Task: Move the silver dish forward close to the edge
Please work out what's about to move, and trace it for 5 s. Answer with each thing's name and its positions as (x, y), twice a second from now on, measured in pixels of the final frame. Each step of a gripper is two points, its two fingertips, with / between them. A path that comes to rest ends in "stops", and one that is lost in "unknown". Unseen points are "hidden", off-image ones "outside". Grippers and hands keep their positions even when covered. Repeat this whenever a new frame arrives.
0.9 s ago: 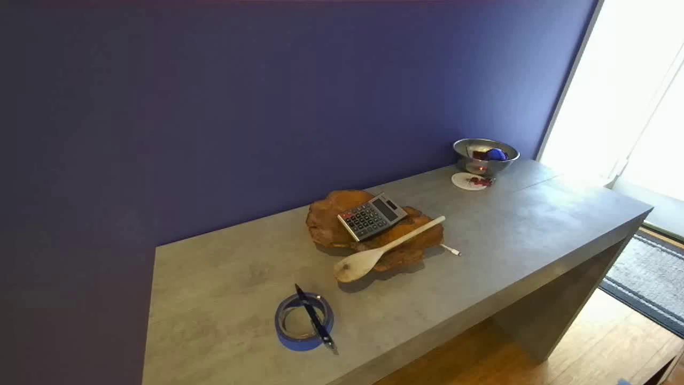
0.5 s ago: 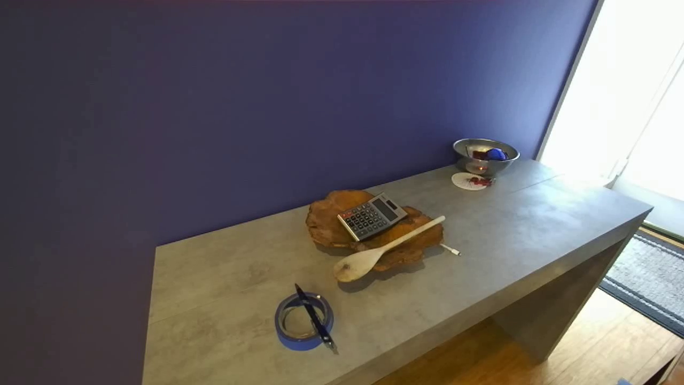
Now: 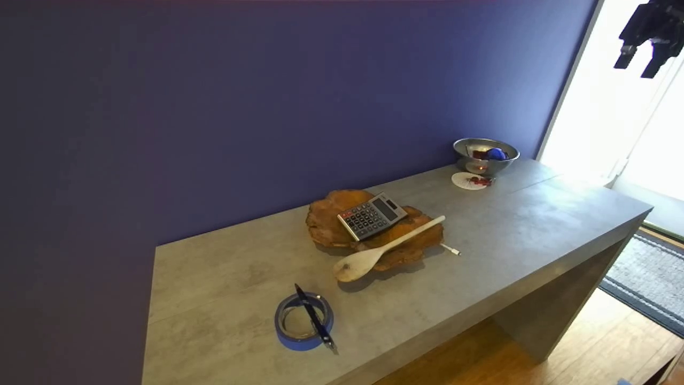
silver metal bowl: (486, 156) (486, 156) (486, 156) (486, 156) (486, 156) (486, 156) (486, 156) (486, 156) (488, 154) (512, 155) (545, 158)
gripper: (645, 79)/(619, 71) (634, 90)/(606, 81) (632, 92)/(604, 83) (594, 121)/(565, 117) (551, 140)/(525, 136) (546, 144)/(521, 140) (530, 147)/(506, 143) (517, 159)/(505, 157) (510, 158)/(508, 158) (544, 142)/(543, 142) (588, 148)/(587, 148)

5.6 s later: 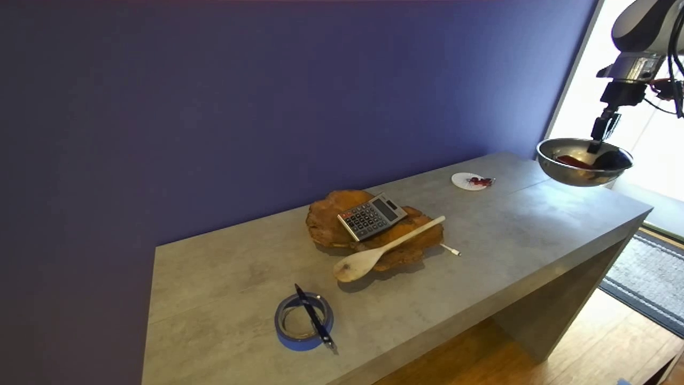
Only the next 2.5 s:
silver metal bowl: (584, 161) (606, 174) (620, 182) (621, 185) stops
gripper: (594, 153)/(593, 153) (616, 166)/(615, 166) (625, 176)/(625, 176) (627, 178)/(626, 178) (629, 179)/(627, 179) (642, 147)/(639, 149)

